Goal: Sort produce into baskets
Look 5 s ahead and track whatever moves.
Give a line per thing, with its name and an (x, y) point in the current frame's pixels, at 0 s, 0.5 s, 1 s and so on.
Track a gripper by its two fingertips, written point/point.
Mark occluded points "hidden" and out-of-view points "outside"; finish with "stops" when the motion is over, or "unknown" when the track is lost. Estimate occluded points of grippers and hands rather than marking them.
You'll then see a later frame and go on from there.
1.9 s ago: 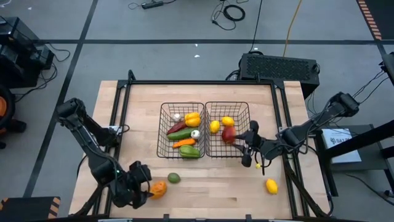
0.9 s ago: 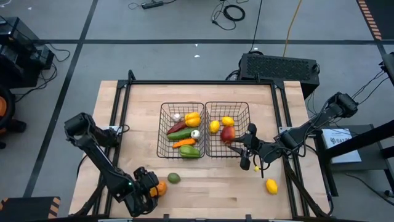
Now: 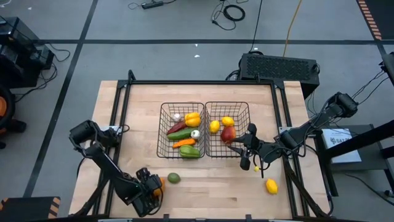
orange bell pepper: (157, 187) (158, 187) (165, 171) (171, 155) (175, 146) (172, 147) stops
robot's left gripper: (154, 180)/(159, 195) (155, 181)/(158, 194) (170, 149)/(173, 163) (174, 132)/(176, 145) (170, 137)/(172, 152) (174, 135)/(178, 151) (172, 160)/(173, 179) (173, 180)/(173, 198) (172, 174)/(172, 187) (172, 171)/(172, 184) (175, 170)/(174, 183)
robot's right gripper: (228, 146)/(230, 141) (228, 146)/(230, 141) (228, 146)/(230, 141) (229, 150)/(230, 144) (229, 150)/(230, 143) (229, 150)/(230, 143) (229, 150)/(230, 144) (225, 152)/(226, 146) (226, 155)/(226, 148) (225, 155)/(226, 149) (227, 160)/(227, 154)

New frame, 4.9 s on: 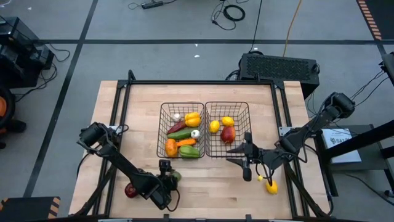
green avocado: (175, 177) (175, 178) (187, 184) (201, 178) (202, 175) (203, 173) (205, 173) (207, 172) (212, 167) (231, 144) (237, 137)
robot's left gripper: (174, 170)/(174, 182) (175, 172)/(174, 181) (188, 179)/(187, 190) (202, 172)/(201, 183) (205, 175)/(203, 186) (206, 173)/(204, 184) (206, 173)/(204, 184) (208, 172)/(205, 186) (192, 142)/(195, 162) (166, 145)/(172, 163) (156, 159)/(162, 177)
robot's right gripper: (226, 159)/(227, 152) (227, 161)/(227, 155) (227, 171)/(226, 163) (218, 181)/(215, 170) (207, 182)/(203, 176) (205, 181)/(201, 176) (204, 181)/(201, 177) (204, 180)/(202, 177) (209, 173)/(209, 169) (232, 142)/(236, 133) (233, 142)/(236, 134)

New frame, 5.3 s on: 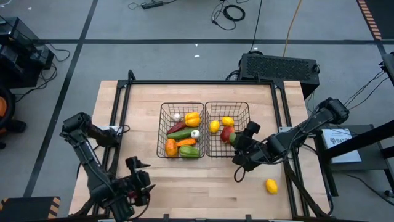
green avocado: (235, 138) (223, 152) (223, 149) stops
robot's left gripper: (151, 165)/(155, 184) (141, 174)/(145, 193) (129, 183)/(133, 203) (128, 188)/(131, 201) (128, 186)/(129, 194) (124, 185)/(127, 193) (128, 181)/(132, 199) stops
robot's right gripper: (231, 142)/(235, 133) (230, 144)/(235, 134) (223, 153)/(226, 142) (223, 154)/(226, 143) (223, 154)/(226, 143) (223, 154)/(226, 143) (223, 154)/(226, 143) (222, 157)/(224, 147) stops

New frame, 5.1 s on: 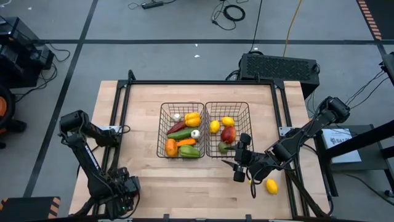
dark red apple: hidden (137, 189) (154, 174) (183, 150) (206, 125) (216, 115) (217, 117) (217, 120) (217, 123) stops
yellow lemon: (214, 126) (214, 126) (214, 126) (214, 126) (214, 126) (214, 126) (214, 127) (214, 129) (215, 136) stops
robot's left gripper: (130, 181)/(133, 198) (131, 182)/(133, 197) (151, 174)/(153, 190) (182, 150)/(183, 168) (207, 114)/(208, 131) (214, 107)/(216, 121) (217, 109)/(218, 122) (217, 106)/(218, 121) (218, 107)/(218, 124) (207, 141)/(205, 159) (206, 161)/(203, 180)
robot's right gripper: (222, 159)/(224, 149) (222, 159)/(224, 149) (223, 161)/(225, 151) (238, 165)/(239, 154) (246, 165)/(246, 153) (246, 164)/(246, 153) (246, 164)/(246, 153) (246, 164)/(246, 153) (247, 168)/(247, 157) (260, 183)/(260, 173) (270, 190)/(273, 180)

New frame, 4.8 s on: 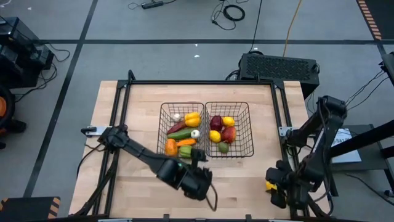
yellow lemon: (272, 186) (272, 186) (271, 186) (265, 179) (253, 160) (244, 142) (240, 138) (237, 143) (235, 146) stops
robot's left gripper: (208, 159)/(205, 178) (203, 165)/(201, 184) (198, 170)/(197, 188) (192, 164)/(192, 183) (197, 146)/(195, 165) (190, 127)/(194, 146) (173, 110)/(181, 127) (175, 112)/(182, 130) (171, 115)/(176, 127) (161, 121)/(161, 121) (157, 127)/(157, 127)
robot's right gripper: (267, 191)/(269, 181) (269, 189)/(277, 177) (268, 191)/(275, 182) (267, 192)/(272, 185) (250, 180)/(253, 171) (242, 139)/(247, 130) (237, 140)/(241, 132) (233, 141)/(240, 130) (235, 136)/(238, 123) (239, 138)/(239, 138) (240, 145)/(240, 145)

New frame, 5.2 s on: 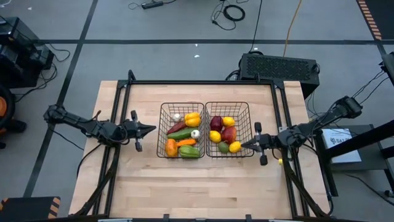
robot's right gripper: (241, 146)/(241, 146) (243, 149)/(243, 149) (246, 150)/(246, 150) (251, 147)/(251, 147) (248, 139)/(248, 139) (248, 136)/(248, 136) stops

